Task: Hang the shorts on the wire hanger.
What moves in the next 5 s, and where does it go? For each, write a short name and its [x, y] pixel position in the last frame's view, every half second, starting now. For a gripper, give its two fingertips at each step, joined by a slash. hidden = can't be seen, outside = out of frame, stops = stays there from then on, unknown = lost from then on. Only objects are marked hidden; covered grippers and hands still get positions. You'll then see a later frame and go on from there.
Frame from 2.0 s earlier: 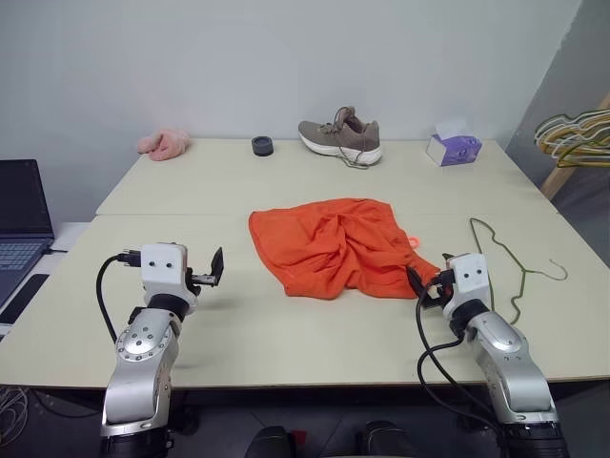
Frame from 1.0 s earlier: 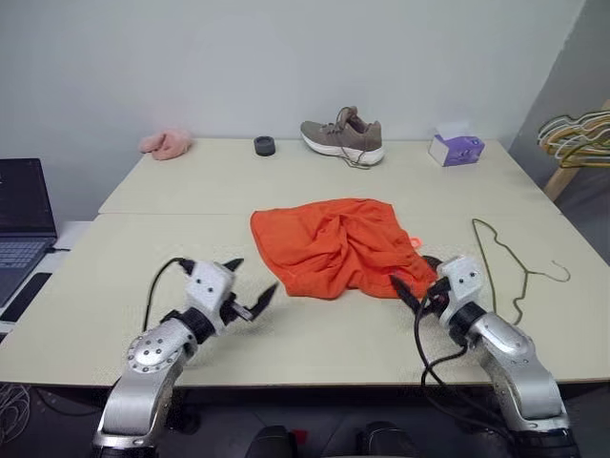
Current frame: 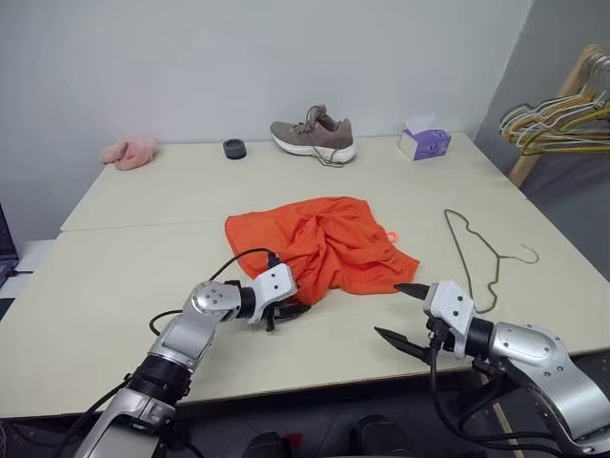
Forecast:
orange shorts: [317, 248] [306, 245] [295, 240] [289, 245] [291, 285] [307, 198] [293, 167] [287, 214] [296, 251] [305, 288] [307, 296]
olive green wire hanger: [482, 260] [468, 254] [467, 253] [466, 253] [468, 255] [478, 254] [464, 247] [463, 249] [477, 256] [491, 263] [494, 264]
left gripper: [306, 299]/[312, 306] [270, 277]/[273, 281] [246, 262]/[249, 266] [217, 285]/[219, 288] [190, 359]/[192, 364] [213, 117]/[213, 121] [178, 154]/[179, 158] [182, 259]/[184, 266] [189, 316]/[192, 329] [196, 374]/[199, 393] [234, 336]/[242, 385]
right gripper: [374, 327]/[394, 286] [382, 306]/[392, 266] [364, 288]/[369, 270] [362, 282]/[364, 278] [376, 335]/[376, 328] [375, 159]/[376, 155] [360, 155]/[361, 151] [362, 232]/[360, 225] [380, 295]/[373, 281] [398, 358]/[386, 337] [393, 357]/[378, 302]

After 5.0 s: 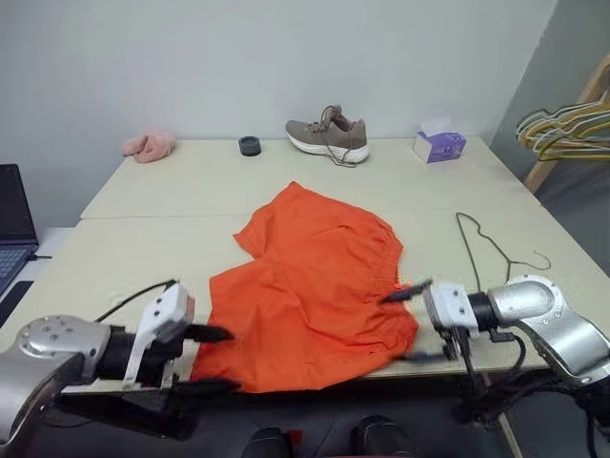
orange shorts: [307, 296] [303, 298] [287, 302] [287, 303] [290, 303] [288, 302] [286, 302] [283, 303] stops
olive green wire hanger: [494, 264] [491, 262] [469, 251] [463, 254] [441, 243] [393, 206] [340, 207] [320, 210] [316, 220] [316, 236] [323, 251]
left gripper: [234, 336]/[242, 385] [266, 250]/[282, 288] [285, 235]/[298, 277] [290, 232]/[302, 276] [276, 217]/[292, 255] [241, 183]/[266, 210] [254, 215]/[269, 243] [266, 244]/[273, 264] [266, 259]/[269, 268] [262, 270]/[264, 277] [263, 278]/[265, 283]
right gripper: [393, 357]/[378, 302] [427, 245]/[462, 231] [463, 254]/[498, 246] [459, 255]/[478, 250] [444, 240]/[449, 236] [405, 201]/[408, 197] [359, 197]/[360, 192] [340, 198]/[342, 193] [348, 218]/[354, 201] [366, 252]/[379, 214] [369, 275]/[379, 240]

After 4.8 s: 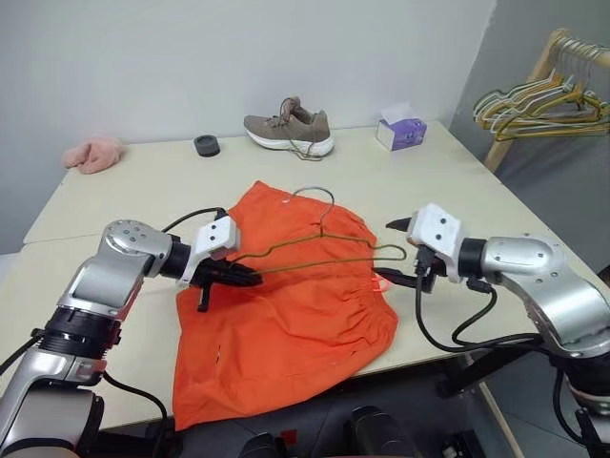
orange shorts: [281, 304] [281, 304] [282, 304] [282, 304] [281, 304] [277, 306] [275, 306] [275, 306] [275, 302] [271, 305] [261, 315]
olive green wire hanger: [320, 246] [328, 258] [330, 259] [362, 250] [432, 257] [429, 273] [414, 270] [396, 259] [368, 232] [347, 246] [329, 251]
left gripper: [262, 277]/[264, 281] [265, 280]/[266, 286] [273, 274]/[275, 287] [257, 254]/[264, 271] [247, 251]/[255, 272] [249, 250]/[257, 272] [230, 238]/[241, 259] [228, 235]/[240, 255] [219, 192]/[241, 217] [248, 203]/[255, 243] [257, 217]/[265, 266]
right gripper: [372, 269]/[385, 225] [365, 285]/[371, 263] [367, 290]/[370, 280] [392, 294]/[395, 290] [448, 314]/[451, 311] [446, 334]/[449, 330] [434, 332]/[437, 328] [405, 316]/[408, 312] [392, 281]/[394, 278] [385, 277]/[387, 272] [370, 274]/[372, 268]

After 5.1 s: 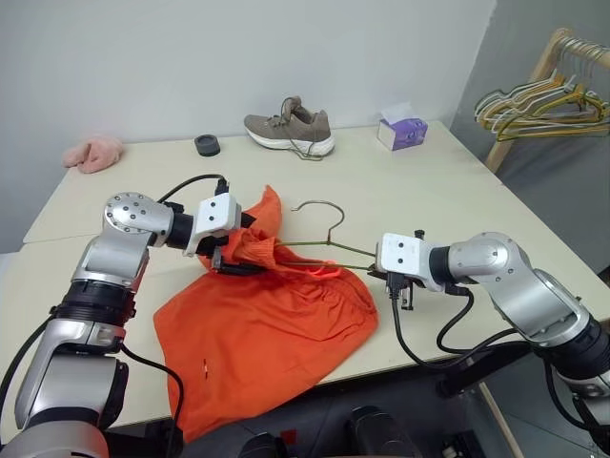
orange shorts: [259, 318] [256, 320] [254, 320] [254, 320] [264, 320] [273, 320] [280, 321] [281, 320] [287, 321] [295, 317] [302, 314]
olive green wire hanger: [326, 251] [326, 245] [316, 237] [308, 231] [304, 226] [300, 221] [295, 230] [291, 242] [291, 256] [300, 263] [309, 270]
left gripper: [257, 219]/[267, 269] [270, 254]/[273, 258] [262, 254]/[265, 258] [257, 256]/[259, 260] [253, 264]/[255, 267] [248, 271]/[251, 275] [241, 278]/[243, 282] [235, 278]/[237, 282] [234, 282]/[237, 285] [244, 285]/[247, 288] [254, 288]/[256, 290]
right gripper: [367, 273]/[369, 267] [368, 269]/[370, 263] [388, 307]/[395, 278] [383, 321]/[395, 286] [381, 300]/[389, 278] [378, 279]/[382, 270] [380, 268]/[382, 265] [378, 266]/[380, 261] [366, 263]/[369, 258] [369, 280]/[375, 262] [373, 296]/[382, 266]

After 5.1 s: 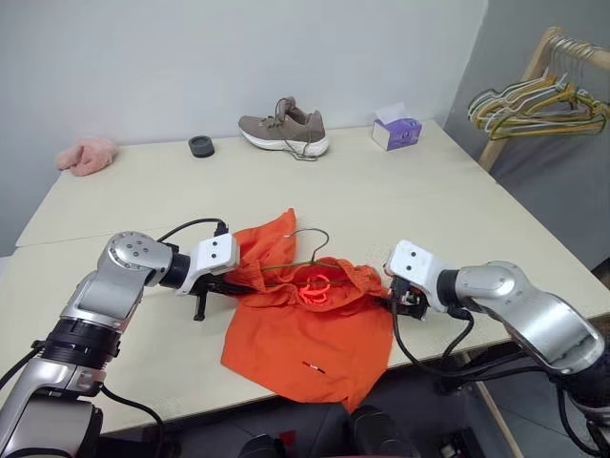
orange shorts: [304, 313] [307, 314] [316, 317] [351, 315] [418, 306] [511, 288] [585, 272] [586, 274] [589, 277] [591, 286] [586, 295]
olive green wire hanger: [311, 272] [314, 270] [328, 266] [383, 251] [483, 245] [579, 242] hidden hidden hidden hidden hidden
left gripper: [255, 288]/[258, 291] [259, 287]/[261, 290] [257, 274]/[261, 280] [253, 230]/[260, 247] [322, 227]/[327, 256] [370, 190]/[385, 237] [396, 172]/[417, 222] [400, 172]/[422, 223] [412, 172]/[436, 225] [419, 169]/[444, 222] [382, 165]/[410, 210]
right gripper: [374, 300]/[383, 267] [361, 294]/[365, 270] [369, 291]/[372, 284] [410, 296]/[413, 291] [487, 308]/[490, 304] [563, 315]/[566, 310] outside outside outside outside outside

